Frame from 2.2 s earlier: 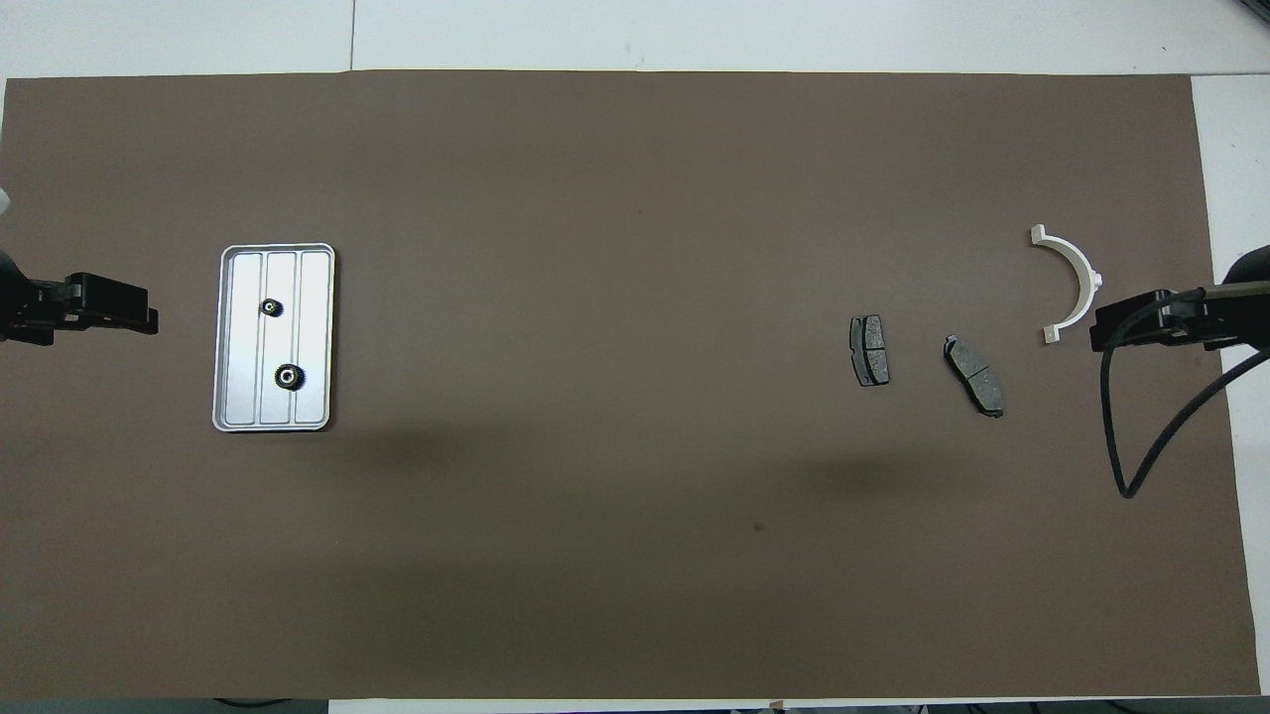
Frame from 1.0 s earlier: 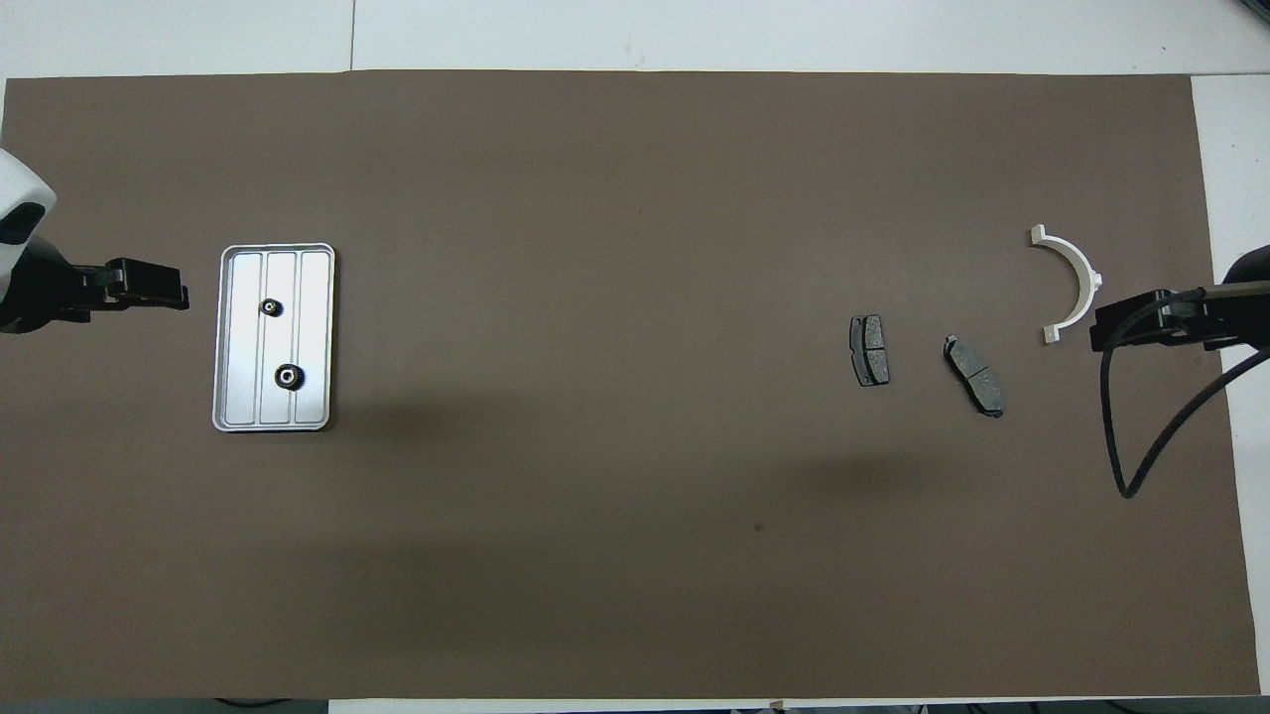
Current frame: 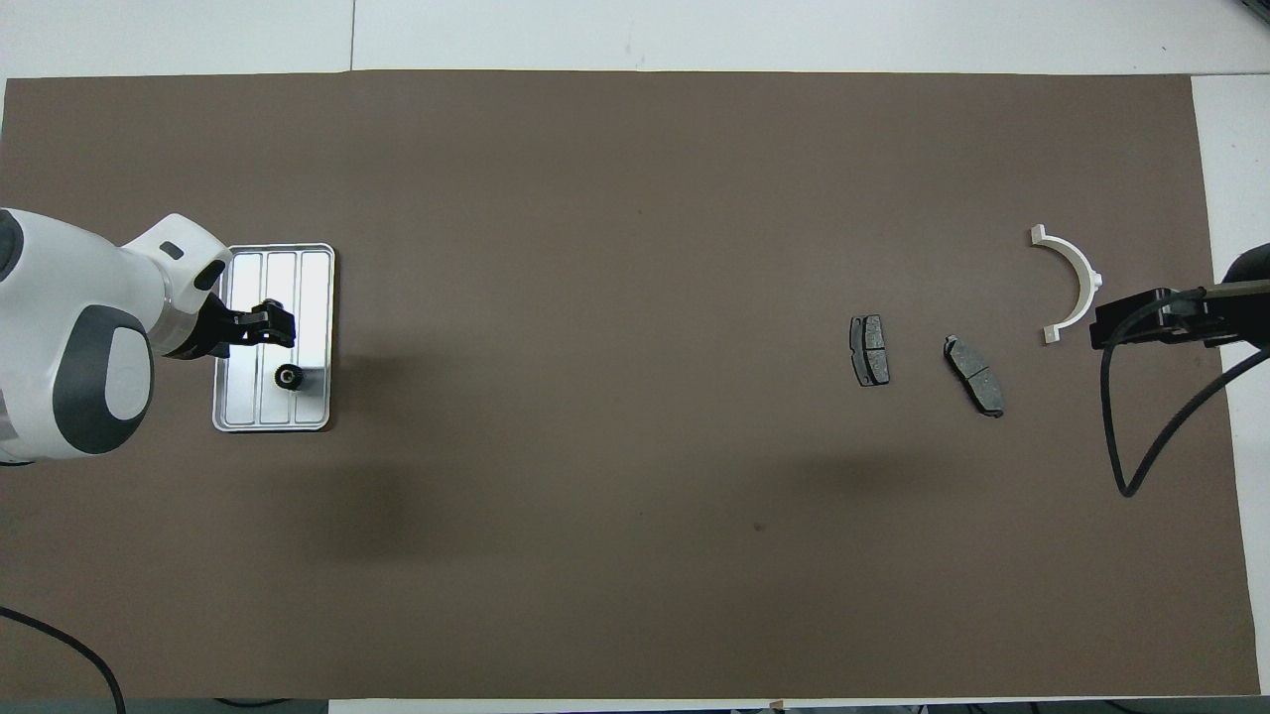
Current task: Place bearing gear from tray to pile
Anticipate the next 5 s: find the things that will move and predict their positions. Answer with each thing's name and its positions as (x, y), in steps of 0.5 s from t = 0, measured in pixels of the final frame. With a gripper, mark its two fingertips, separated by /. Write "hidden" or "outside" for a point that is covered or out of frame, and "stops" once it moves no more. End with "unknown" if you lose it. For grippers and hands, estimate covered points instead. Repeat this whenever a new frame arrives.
larger black bearing gear: (290, 375) (290, 375) (290, 375) (290, 375) (294, 353) (301, 318) (451, 291) hidden hidden hidden hidden
robot's left gripper: (286, 336)/(226, 347) (300, 364)/(242, 376) (307, 366)/(251, 378) (312, 364)/(256, 375) (301, 368)/(274, 373) (300, 317)/(273, 324) (462, 276)/(436, 288) (628, 308)/(605, 319) (643, 322)/(621, 334) (643, 326)/(621, 338) (646, 290)/(586, 324)

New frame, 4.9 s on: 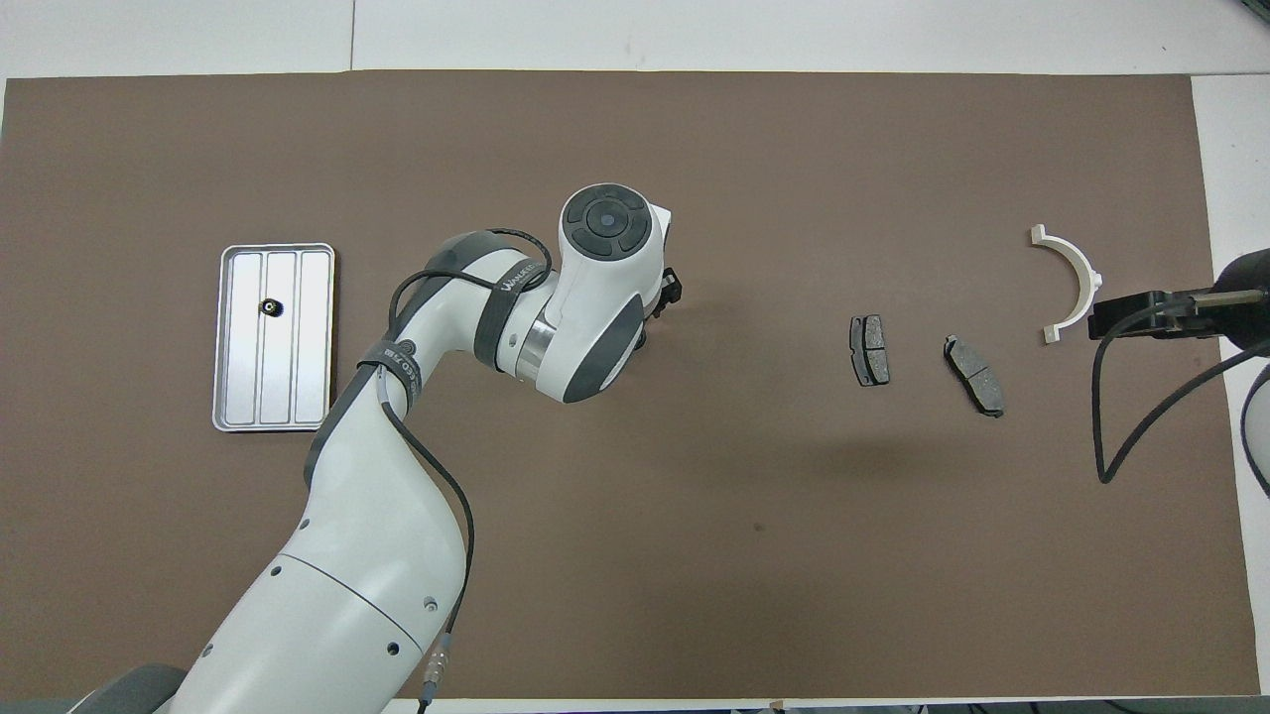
robot's left gripper: (650, 310)/(599, 337) (603, 248)/(541, 289) (525, 229)/(465, 273) (354, 254)/(281, 279) (314, 268)/(244, 284) (289, 290)/(238, 298) (267, 303)/(229, 307) (269, 300)/(232, 304) (268, 299)/(232, 305) (276, 293)/(240, 300) (285, 297)/(248, 304)
robot's right gripper: (1197, 325)/(1096, 327) (1202, 307)/(1102, 309) (1050, 217)/(964, 222) (864, 245)/(783, 239) (739, 319)/(660, 313) (682, 333)/(608, 331) (689, 325)/(618, 322) (683, 330)/(615, 327) (676, 333)/(608, 331) (676, 338)/(608, 336) (677, 345)/(610, 343)

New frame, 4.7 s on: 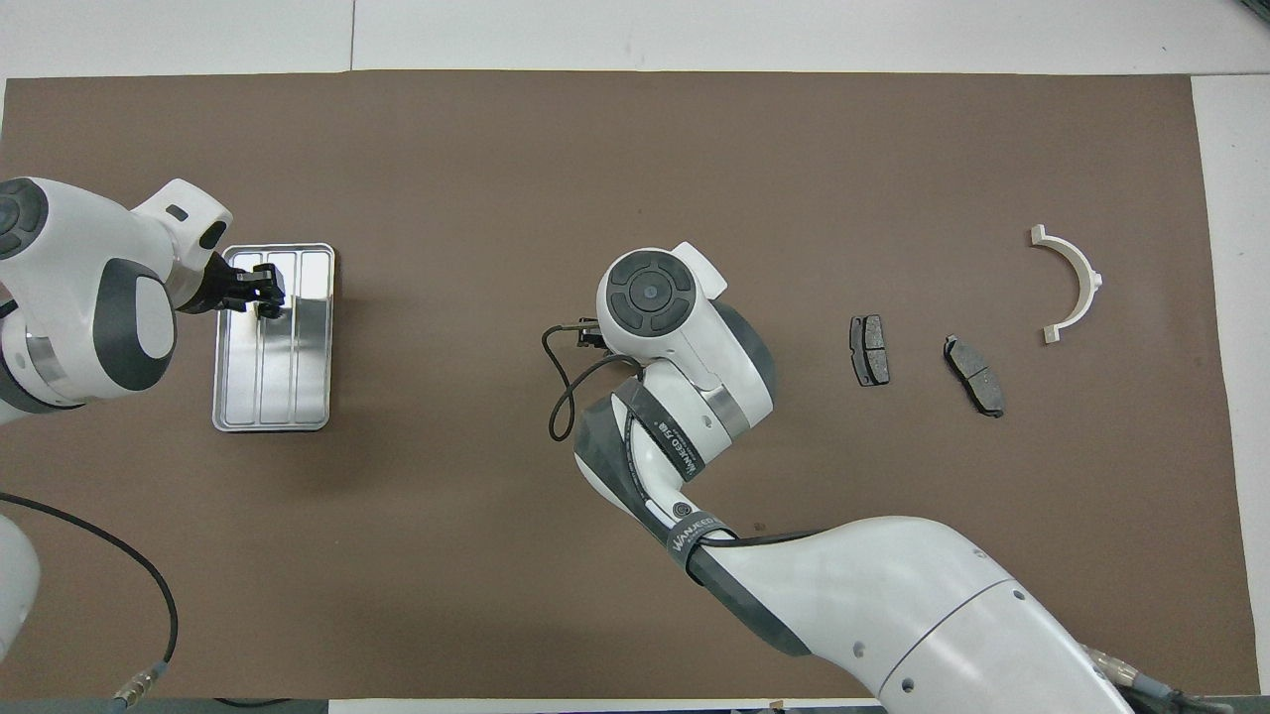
smaller black bearing gear: (272, 305) (272, 305) (272, 305) (272, 305) (272, 305) (309, 305) (399, 305) (490, 305) hidden hidden hidden
robot's left gripper: (277, 294)/(241, 301) (286, 298)/(251, 305) (286, 299)/(251, 306) (287, 301)/(251, 307) (285, 305)/(257, 310) (278, 301)/(261, 304) (328, 269)/(310, 274) (461, 280)/(444, 289) (618, 335)/(602, 346) (673, 353)/(658, 364) (671, 363)/(657, 373)
robot's right gripper: (675, 341)/(608, 339) (676, 346)/(610, 344) (662, 346)/(618, 345) (655, 343)/(631, 342) (805, 254)/(779, 257) (1003, 219)/(977, 225) (992, 235)/(968, 241) (998, 254)/(975, 261) (1001, 266)/(974, 273) (1027, 233)/(957, 247) (1039, 217)/(967, 232)

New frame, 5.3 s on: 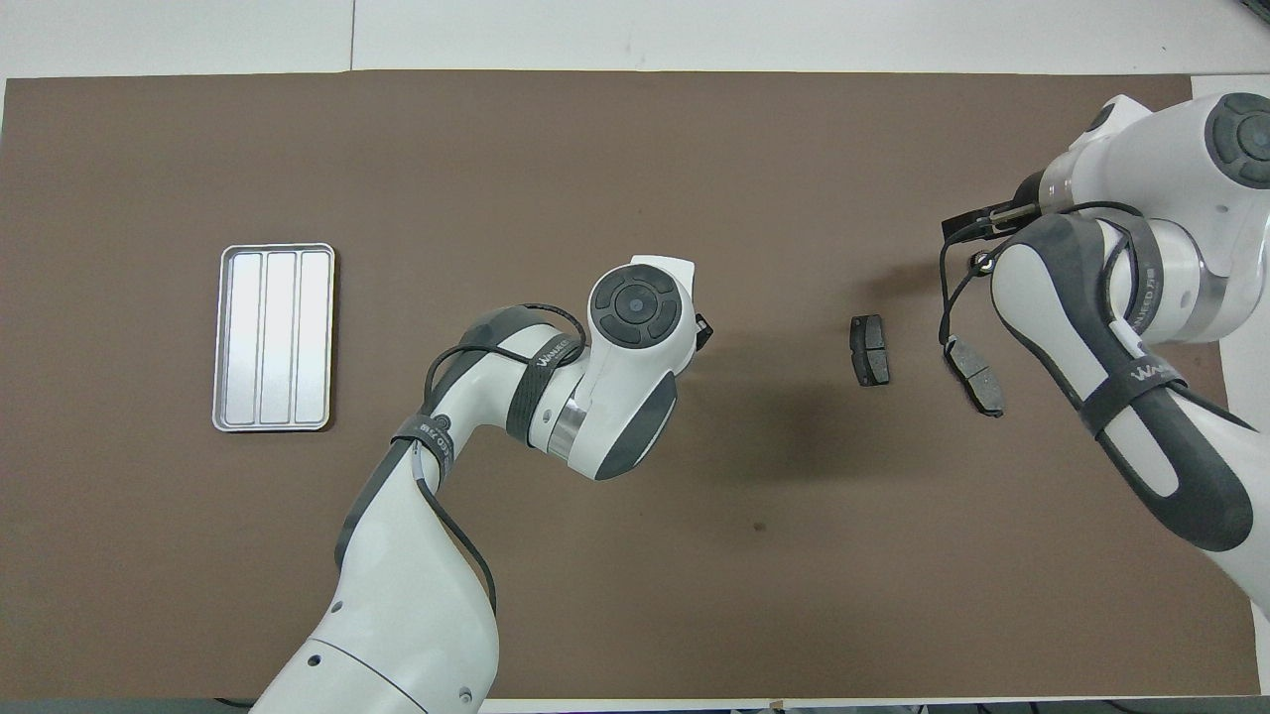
robot's left gripper: (677, 357)/(649, 378) (669, 340)/(620, 380) (521, 286)/(455, 334) (323, 295)/(235, 335) (182, 342)/(86, 371) (194, 358)/(95, 382) (192, 354)/(93, 376) (181, 338)/(83, 360) (189, 339)/(92, 359) (222, 343)/(121, 357) (220, 339)/(119, 353)
robot's right gripper: (1023, 218)/(951, 233) (978, 228)/(906, 239) (930, 240)/(858, 241) (761, 303)/(687, 297) (707, 374)/(638, 366) (704, 384)/(638, 377) (691, 384)/(629, 379) (669, 380)/(650, 378) (723, 322)/(710, 321) (884, 250)/(870, 252) (953, 246)/(940, 249)

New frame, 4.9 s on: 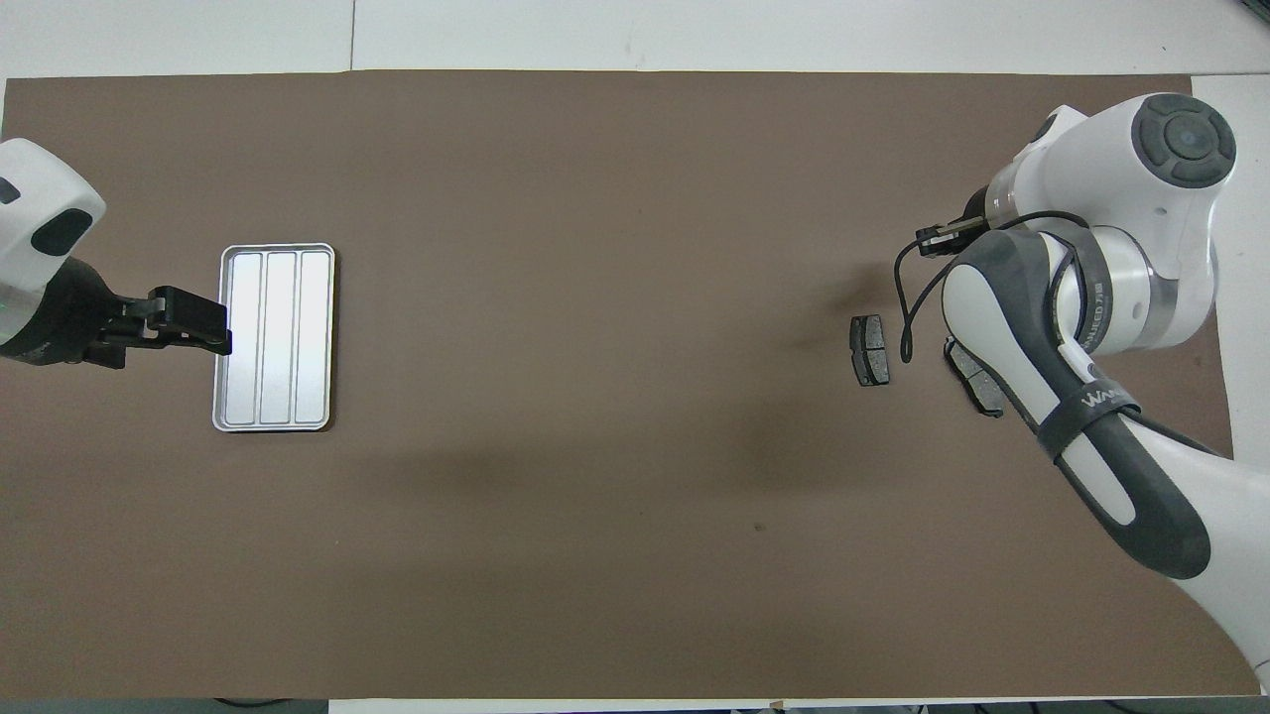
robot's left gripper: (221, 341)/(120, 355) (215, 337)/(114, 351) (207, 335)/(104, 349) (207, 334)/(104, 348) (211, 334)/(107, 348) (213, 334)/(109, 347) (213, 334)/(109, 347) (213, 319)/(111, 332) stops
robot's right gripper: (947, 245)/(934, 247) (958, 250)/(945, 254) (949, 258)/(937, 261) (940, 262)/(928, 265) (936, 267)/(924, 270) (932, 270)/(919, 274) (955, 260)/(906, 273) (999, 232)/(933, 248) (1111, 248)/(1017, 266) (1175, 286)/(1067, 299) (1219, 308)/(1100, 324)

